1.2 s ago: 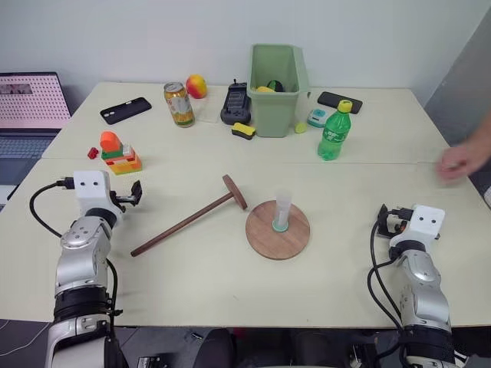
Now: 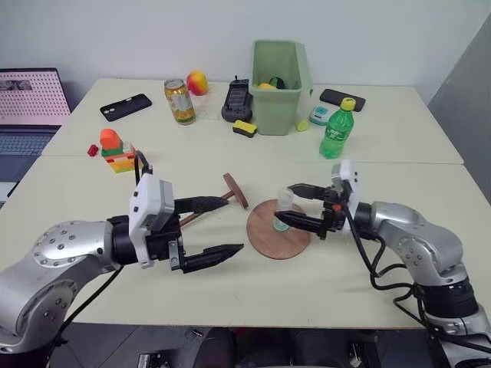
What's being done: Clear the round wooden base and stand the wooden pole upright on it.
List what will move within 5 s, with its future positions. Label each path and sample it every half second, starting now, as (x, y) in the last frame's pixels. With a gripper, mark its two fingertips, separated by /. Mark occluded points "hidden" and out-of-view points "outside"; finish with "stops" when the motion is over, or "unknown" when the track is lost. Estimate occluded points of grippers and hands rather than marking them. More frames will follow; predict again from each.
clear tube with green cap: (283, 210) (285, 207) (288, 204) (344, 162) (378, 151) (384, 152) stops
wooden pole with disc top: (201, 211) (201, 211) (201, 211) (197, 213) (195, 214) (198, 211) (201, 209) (201, 209) (204, 189) (224, 81) (279, 123)
left gripper: (244, 245)/(229, 202) (249, 239)/(232, 196) (254, 235)/(236, 192) (270, 216)/(253, 173) (267, 206)/(252, 167) (235, 206)/(225, 175) (212, 205)/(204, 183) (218, 207)/(214, 192) (225, 186)/(224, 178) (236, 80)/(237, 74) (289, 118)/(292, 112)
right gripper: (274, 214)/(287, 187) (276, 202)/(286, 183) (282, 189)/(288, 178) (339, 150)/(348, 144) (357, 153)/(367, 144) (322, 184)/(334, 163) (290, 225)/(302, 194) (283, 239)/(298, 209) (279, 249)/(296, 220) (288, 240)/(305, 210) (301, 263)/(320, 234)

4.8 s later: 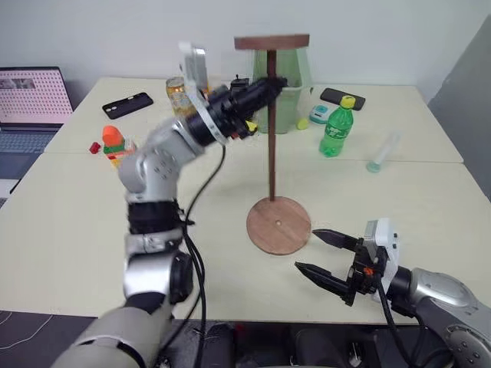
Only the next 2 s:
clear tube with green cap: (384, 152) (387, 155) (386, 158) (383, 163) (381, 168)
wooden pole with disc top: (272, 92) (281, 139) (280, 146) (281, 159) (281, 170)
left gripper: (284, 85)/(287, 79) (292, 135)/(293, 129) (291, 144)/(292, 139) (292, 163)/(293, 158) (292, 179)/(293, 174)
right gripper: (295, 264)/(312, 232) (306, 262)/(326, 235) (307, 259)/(329, 233) (307, 256)/(329, 231) (306, 253)/(329, 229)

